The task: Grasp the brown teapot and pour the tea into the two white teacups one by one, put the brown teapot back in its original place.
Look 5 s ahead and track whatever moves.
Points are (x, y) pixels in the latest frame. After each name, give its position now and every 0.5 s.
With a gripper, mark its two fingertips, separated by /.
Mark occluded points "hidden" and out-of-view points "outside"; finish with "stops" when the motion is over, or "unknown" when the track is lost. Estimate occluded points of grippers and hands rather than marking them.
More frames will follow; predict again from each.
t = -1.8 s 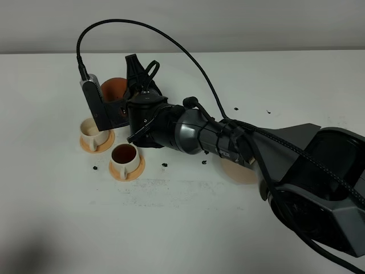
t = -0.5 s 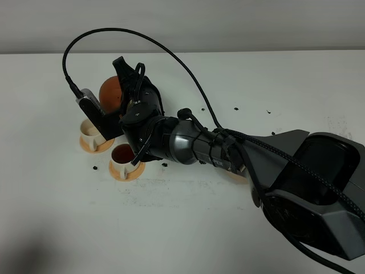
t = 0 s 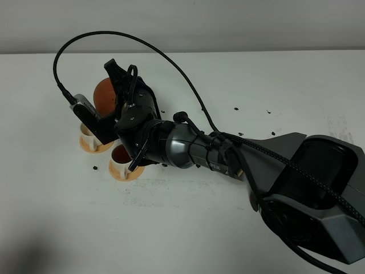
brown clay teapot: (114, 96) (111, 98) (110, 97) (110, 95) (109, 94) (107, 93) stops
black robot gripper: (136, 90)/(132, 85) (132, 88)/(128, 84) (131, 85)/(127, 81) (130, 83)/(125, 80) (128, 81)/(123, 77) (124, 79)/(120, 76) (122, 78)/(118, 75) stops

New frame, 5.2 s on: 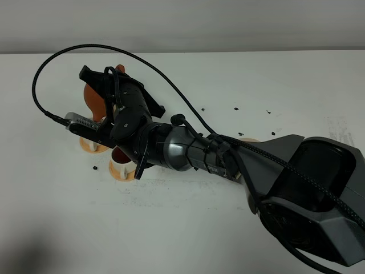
brown clay teapot: (105, 94) (106, 94) (105, 94) (105, 95) (107, 96) (114, 96) (122, 97) (129, 100) (130, 109) (143, 93) (197, 72)
black robot gripper: (121, 78)/(116, 75) (121, 78)/(116, 75) (121, 79)/(117, 76) (121, 80)/(117, 77) (124, 82)/(120, 79) (134, 90)/(132, 86) (143, 97)/(143, 92) (151, 106)/(153, 100) (151, 115)/(153, 109) (164, 101)/(166, 95) (214, 90)/(218, 85)

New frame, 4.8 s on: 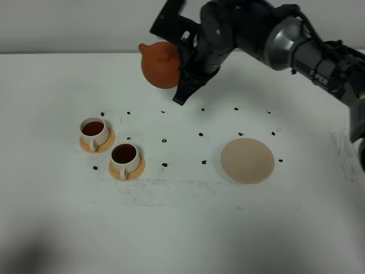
brown clay teapot: (164, 64) (234, 87) (242, 126) (244, 146) (245, 154) stops
black robot gripper: (185, 76)/(188, 70) (247, 115)/(252, 112) (250, 155)/(256, 153) (250, 174)/(256, 172) (251, 180)/(257, 179) (251, 183)/(258, 181) (250, 182)/(266, 180) (253, 169)/(272, 171) (288, 171)/(306, 174) (329, 183)/(345, 187) (344, 195)/(360, 199)

